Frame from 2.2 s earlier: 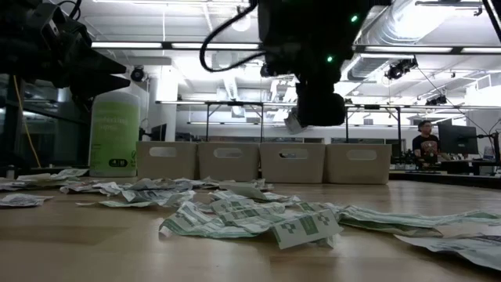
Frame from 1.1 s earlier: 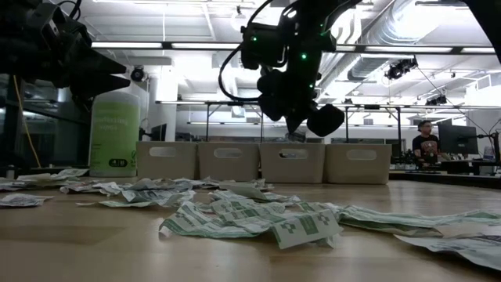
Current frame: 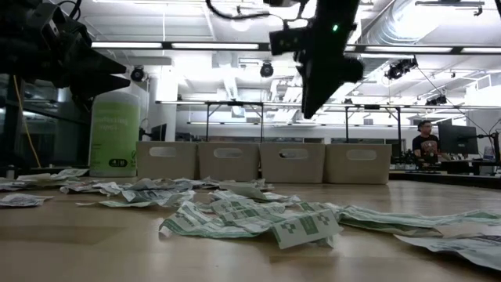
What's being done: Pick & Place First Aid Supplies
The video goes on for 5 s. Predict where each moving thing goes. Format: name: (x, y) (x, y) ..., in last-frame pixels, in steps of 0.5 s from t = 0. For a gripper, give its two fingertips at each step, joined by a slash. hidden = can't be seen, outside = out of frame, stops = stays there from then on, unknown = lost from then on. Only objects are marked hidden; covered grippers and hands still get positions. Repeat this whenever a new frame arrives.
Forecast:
long green-and-white wrapped bandage: (420, 218) (420, 218) (420, 218) (420, 218) (420, 218) (420, 218) (420, 218) (416, 217) (401, 205) (312, 92) (329, 97)
long green-and-white wrapped bandage: (338, 214) (338, 214) (338, 214) (338, 214) (338, 214) (338, 214) (338, 214) (338, 214) (360, 213) (337, 214) (337, 214)
robot's right gripper: (308, 117)/(306, 113) (329, 93)/(315, 97) (379, 111)/(346, 117) outside/(485, 166) outside/(483, 174) outside/(492, 215) (477, 250)/(434, 215) (478, 254)/(452, 233) (439, 220)/(438, 220) (341, 84)/(341, 84) (321, 60)/(321, 60)

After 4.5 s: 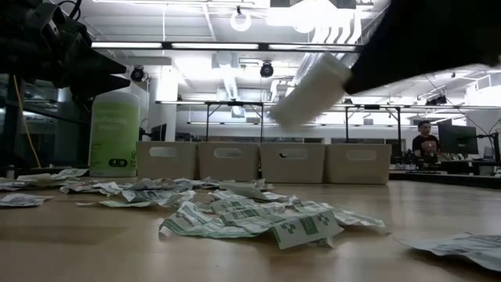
long green-and-white wrapped bandage: (312, 92) (329, 97) (347, 101) (364, 106) (353, 136) hidden hidden hidden hidden hidden hidden
robot's right gripper: (341, 84)/(341, 84) (321, 60)/(321, 60) (343, 69)/(343, 69) (368, 101)/(368, 101) (355, 129)/(355, 129) (357, 140)/(355, 138) (349, 132)/(346, 123) (356, 124)/(359, 121) (385, 118)/(379, 120) (419, 93)/(396, 98) outside/(464, 144)

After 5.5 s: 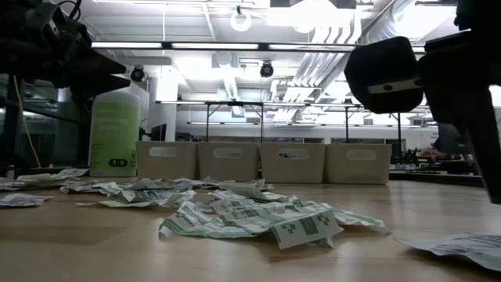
grey printed wipe packet: (463, 249) (454, 228) (444, 207) (425, 183) (363, 144) (302, 105) (302, 112) (302, 119) (300, 131) hidden hidden
robot's right gripper: outside outside outside (487, 142)/(487, 142) (371, 105)/(371, 105) (326, 103)/(326, 103) (302, 110)/(302, 110) (311, 113)/(311, 113) (312, 125)/(312, 125) (312, 133)/(311, 133) (312, 131)/(305, 123)

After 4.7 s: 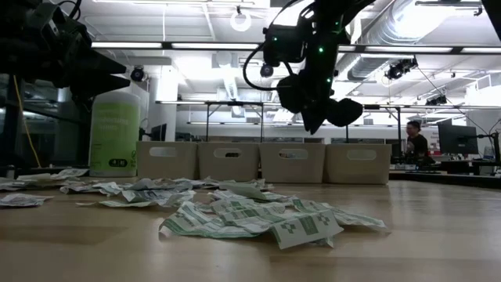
robot's right gripper: (314, 133)/(310, 130) (308, 125)/(303, 115) (299, 122)/(296, 113) (293, 146)/(287, 137) (280, 175)/(270, 159) (279, 191)/(267, 167) (279, 200)/(268, 176) (277, 198)/(268, 177) (279, 202)/(273, 191) (280, 200)/(280, 200) (282, 198)/(281, 196)

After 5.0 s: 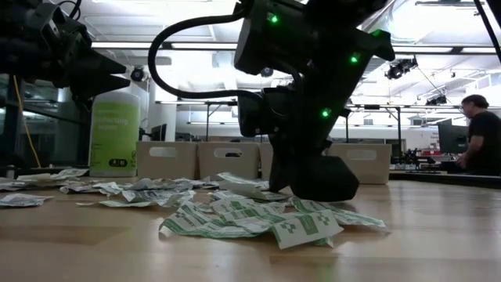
tan bandage in white wrapper: (254, 193) (254, 193) (254, 193) (255, 193) (275, 191) (309, 182) (323, 160) (336, 130) (349, 102) (362, 112) (353, 134)
robot's right gripper: (282, 198)/(281, 196) (283, 202)/(280, 193) (284, 205)/(284, 197) (287, 206)/(287, 203) (292, 205)/(292, 205) (332, 176)/(332, 176) (329, 132)/(329, 132) (341, 97)/(341, 97) (351, 70)/(351, 70) (357, 88)/(357, 88) (354, 115)/(354, 115)

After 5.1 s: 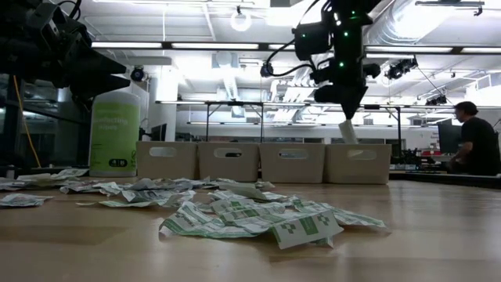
long green-and-white wrapped bandage: (337, 214) (337, 214) (337, 214) (337, 214) (336, 214) (335, 213) (327, 207) (304, 192) (308, 187) (303, 190) (303, 188)
crumpled white packet: (244, 186) (244, 186) (244, 186) (244, 186) (244, 186) (244, 186) (243, 186) (241, 186) (244, 181) (243, 185) (252, 179)
robot's right gripper: (352, 118)/(352, 118) (352, 121)/(355, 119) (332, 105)/(336, 102) (275, 94)/(277, 93) (277, 147)/(276, 140) (268, 190)/(266, 170) (272, 198)/(270, 174) (277, 196)/(273, 174) (278, 200)/(273, 179) (279, 200)/(277, 192) (281, 188)/(281, 188)

